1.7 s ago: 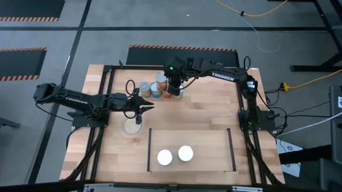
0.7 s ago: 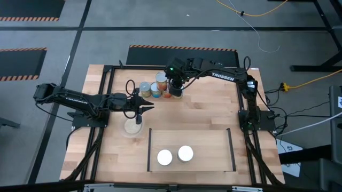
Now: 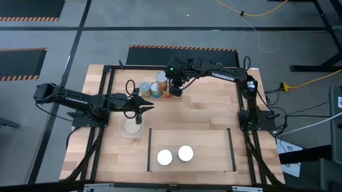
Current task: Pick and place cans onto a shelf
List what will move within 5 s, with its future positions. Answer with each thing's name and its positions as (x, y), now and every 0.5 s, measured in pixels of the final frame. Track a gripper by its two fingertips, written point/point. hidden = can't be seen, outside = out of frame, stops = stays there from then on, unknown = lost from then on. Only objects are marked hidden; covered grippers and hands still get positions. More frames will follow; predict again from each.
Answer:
orange-label can: (174, 82) (175, 81) (175, 81) (180, 86) (187, 102) (194, 123) (202, 142) (205, 151) (203, 154) stops
robot's right gripper: (173, 83)/(173, 82) (173, 82)/(173, 82) (175, 81)/(175, 81) (182, 84)/(182, 84) (191, 100)/(191, 100) (197, 125)/(197, 125) (206, 144)/(206, 144) (209, 157)/(209, 157) (207, 160)/(207, 160) stops

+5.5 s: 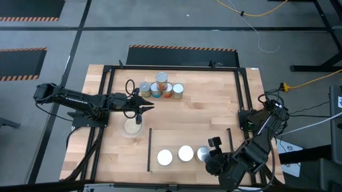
robot's left gripper: (154, 104)/(154, 107) (155, 102)/(156, 105) (154, 89)/(155, 91) (170, 77)/(170, 79) (170, 70)/(172, 75) (166, 73)/(169, 77) (168, 76)/(170, 79) (166, 76)/(168, 80) stops
robot's right gripper: (208, 164)/(206, 159) (217, 127)/(217, 122) (220, 110)/(220, 106) (210, 113)/(209, 108) (205, 110)/(205, 106) (202, 107)/(201, 103) stops

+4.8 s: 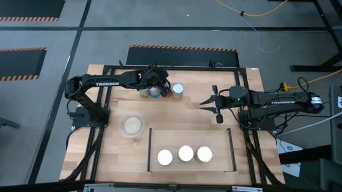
orange-label can: (161, 82) (164, 88) (168, 95) (166, 111) (164, 129) (163, 138) stops
robot's left gripper: (166, 79)/(167, 79) (167, 78)/(167, 78) (170, 90)/(170, 90) (166, 124)/(166, 124) (161, 139)/(161, 139) (161, 143)/(161, 143) (163, 144)/(163, 145) (164, 143)/(163, 146) (164, 142)/(163, 146) (160, 128)/(159, 132) (150, 104)/(150, 107)
robot's right gripper: (200, 108)/(199, 105) (200, 108)/(199, 105) (200, 108)/(200, 105) (202, 115)/(200, 111) (202, 115)/(200, 111) (202, 115)/(200, 111) (202, 115)/(200, 111) (202, 115)/(200, 111) (202, 115)/(200, 111) (201, 115)/(200, 111) (198, 105)/(198, 98)

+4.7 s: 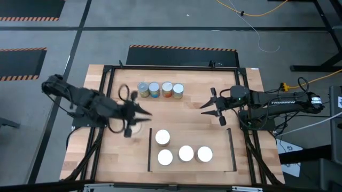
yellow and teal can: (178, 91) (178, 91) (178, 91) (178, 91) (178, 91) (179, 91) (182, 90) (185, 89) (205, 91) (218, 111) (222, 128)
robot's left gripper: (153, 116)/(152, 120) (149, 101)/(149, 105) stops
robot's right gripper: (201, 113)/(200, 109) (193, 98)/(194, 90) (179, 95)/(180, 87) (178, 97)/(178, 90) (177, 97)/(177, 90) (177, 94)/(177, 92) (178, 94)/(178, 93) (185, 91)/(185, 91) (206, 93)/(206, 93) (223, 112)/(223, 112) (227, 128)/(227, 128)

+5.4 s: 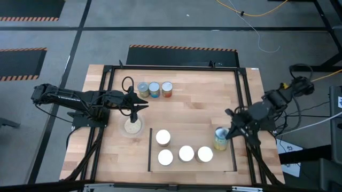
yellow and teal can: (221, 139) (219, 148) (221, 150) (221, 151) (221, 152) stops
robot's right gripper: (226, 139)/(226, 139) (224, 153)/(224, 153) (226, 158)/(226, 158) (227, 159)/(226, 158) (228, 160)/(225, 157) (234, 165)/(230, 161) (223, 148)/(220, 144) (203, 106)/(202, 102) (186, 84)/(187, 80) (171, 87)/(171, 84) (163, 90)/(163, 86)

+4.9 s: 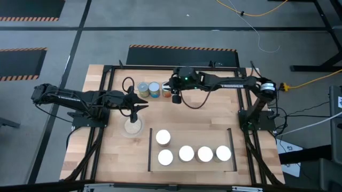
red-orange label can: (167, 90) (167, 90) (167, 90) (167, 90) (168, 90) (168, 89) (170, 87) (173, 86) (183, 85) (201, 95) (209, 110)
robot's right gripper: (164, 89)/(164, 85) (163, 92)/(163, 89) (164, 92)/(165, 89) (164, 91)/(165, 88) (166, 92)/(166, 89) (167, 91)/(168, 88) (168, 89)/(168, 89) (170, 88)/(170, 88) (181, 84)/(181, 84) (204, 98)/(204, 98) (217, 121)/(217, 121)

